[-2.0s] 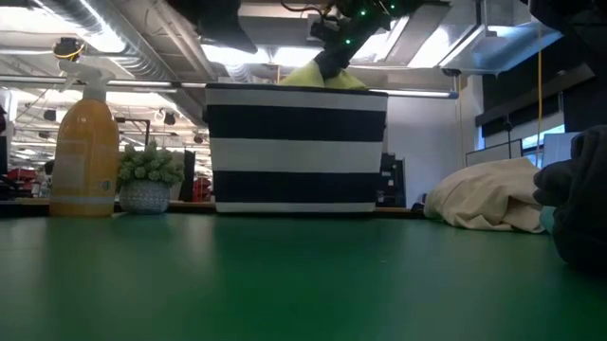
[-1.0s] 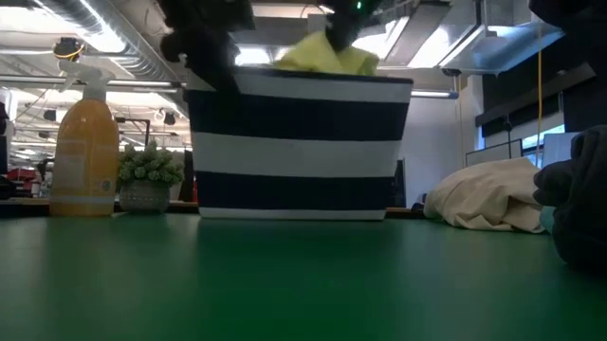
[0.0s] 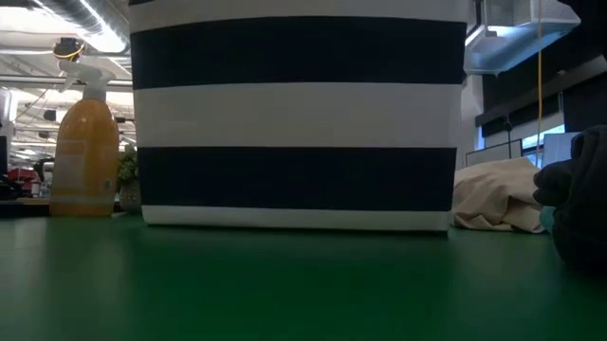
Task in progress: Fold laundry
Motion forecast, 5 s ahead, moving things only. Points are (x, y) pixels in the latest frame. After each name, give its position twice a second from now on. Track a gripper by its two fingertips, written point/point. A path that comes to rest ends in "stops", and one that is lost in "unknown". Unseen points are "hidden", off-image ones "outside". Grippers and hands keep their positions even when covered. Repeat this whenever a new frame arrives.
navy and white striped basket: (298, 105) (298, 105) (298, 105) (298, 105) (298, 105) (298, 105) (298, 105) (298, 105) (297, 105) (293, 105) (283, 103)
robot's left gripper: outside outside (262, 10)/(278, 7) (246, 43)/(262, 42) (256, 60)/(271, 56) (269, 58)/(270, 57) (250, 48)/(250, 48) (244, 58)/(244, 58) (230, 83)/(230, 83) (224, 91)/(222, 91) (216, 81)/(210, 79)
robot's right gripper: (302, 13)/(302, 14) (288, 13)/(289, 14) (280, 27)/(281, 27) (292, 39)/(292, 39) (295, 25)/(296, 25) (326, 27)/(326, 27) (341, 27)/(340, 28) (329, 62)/(328, 62) (328, 110)/(327, 111) (352, 102)/(341, 109) (351, 62)/(338, 74)

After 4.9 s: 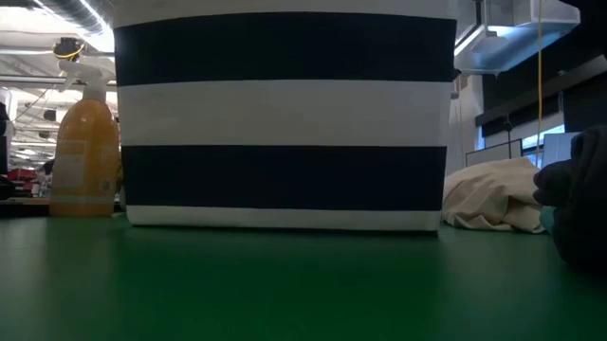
navy and white striped basket: (284, 103) (282, 103) (281, 102) (281, 102) (281, 102) (281, 102) (281, 102) (285, 109) (289, 115) stops
dark green garment: hidden hidden hidden hidden hidden hidden hidden hidden hidden (599, 150) (551, 134)
dark gray garment: (583, 199) (583, 199) (583, 199) (583, 199) (583, 199) (583, 199) (583, 199) (583, 199) (583, 199) (566, 206) (488, 220)
robot's left gripper: (217, 85)/(211, 83) (223, 25)/(218, 22) outside outside outside outside outside outside outside outside outside
robot's right gripper: (353, 70)/(340, 82) (339, 48)/(329, 57) (339, 28)/(332, 36) outside outside outside/(507, 5) outside outside outside outside outside

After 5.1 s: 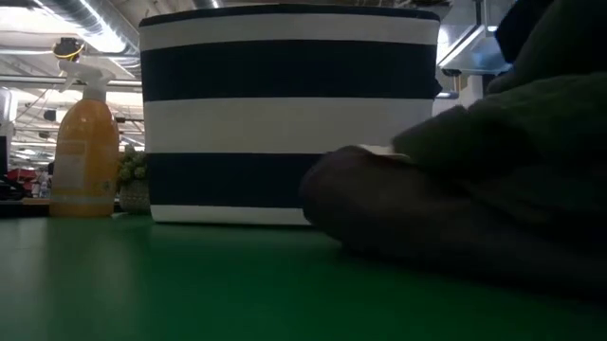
dark green garment: (539, 131) (539, 131) (539, 131) (537, 131) (535, 134) (517, 131) (486, 116) (423, 63) (353, 3) (318, 5) (313, 7)
dark gray garment: (469, 223) (469, 223) (469, 223) (469, 223) (469, 223) (462, 224) (456, 223) (456, 220) stops
robot's right gripper: outside/(605, 173) outside outside outside outside outside/(536, 89) (534, 109)/(524, 108) outside outside outside (304, 40)/(305, 39)

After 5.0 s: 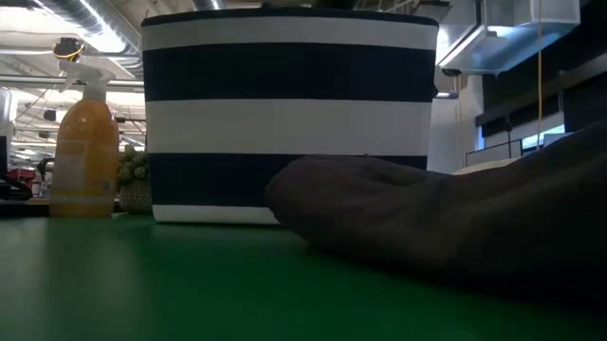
dark gray garment: (457, 218) (457, 218) (457, 218) (457, 218) (457, 217) (458, 211) (459, 205) (460, 200) (469, 180) (479, 170) (458, 114)
teal garment with drawstrings: hidden hidden hidden hidden hidden hidden hidden hidden (522, 254) (512, 246) (512, 240)
robot's left gripper: outside outside outside outside (254, 61)/(246, 61) (298, 138)/(276, 158) (322, 132)/(275, 182) (344, 183)/(295, 237) (376, 147)/(343, 202) (365, 163)/(362, 169) (354, 77)/(351, 82)
robot's right gripper: (304, 40)/(305, 39) (300, 104)/(299, 103) (324, 35)/(316, 48) outside (531, 47)/(473, 65) (522, 176)/(483, 173) (498, 208)/(468, 208) (473, 203)/(445, 205) (461, 194)/(434, 199) (471, 164)/(444, 172) (541, 27)/(499, 43)

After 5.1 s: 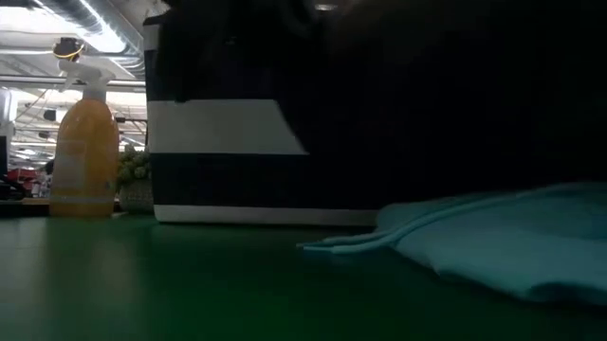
dark gray garment: (453, 102) (438, 100) (438, 99) (436, 100) (422, 83) (400, 28) (358, 19) (315, 10) (289, 5) hidden hidden
teal garment with drawstrings: (512, 239) (505, 243) (505, 243) (506, 244) (500, 242) stops
robot's left gripper: (352, 60)/(350, 64) (332, 73)/(329, 76) (336, 81)/(334, 83) (336, 81)/(334, 83) (324, 25)/(320, 25) outside outside outside outside (259, 32)/(258, 33) (254, 69)/(247, 70)
robot's right gripper: (567, 2)/(518, 23) outside outside outside/(549, 139) (604, 10)/(594, 11) outside outside outside (311, 34)/(311, 34) (322, 91)/(322, 91) (352, 107)/(345, 109)

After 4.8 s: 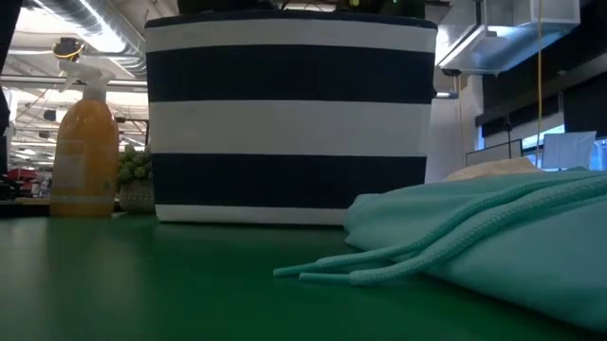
teal garment with drawstrings: (498, 239) (498, 239) (498, 239) (498, 239) (498, 239) (498, 239) (444, 248) (427, 248) (427, 242) (432, 234) (436, 225)
robot's left gripper: (255, 63)/(253, 63) (253, 65)/(239, 65) (252, 6)/(239, 0) outside outside (291, 95)/(267, 95) (266, 132)/(233, 152) (238, 185)/(192, 218) (290, 189)/(252, 227) (292, 204)/(279, 216) (294, 201)/(292, 202)
robot's right gripper: (341, 105)/(339, 105) (365, 95)/(353, 100) (368, 21)/(355, 33) outside outside/(561, 85) outside (580, 226)/(518, 225) (509, 215)/(471, 218) (507, 240)/(466, 240) (487, 179)/(451, 179) outside/(488, 67)

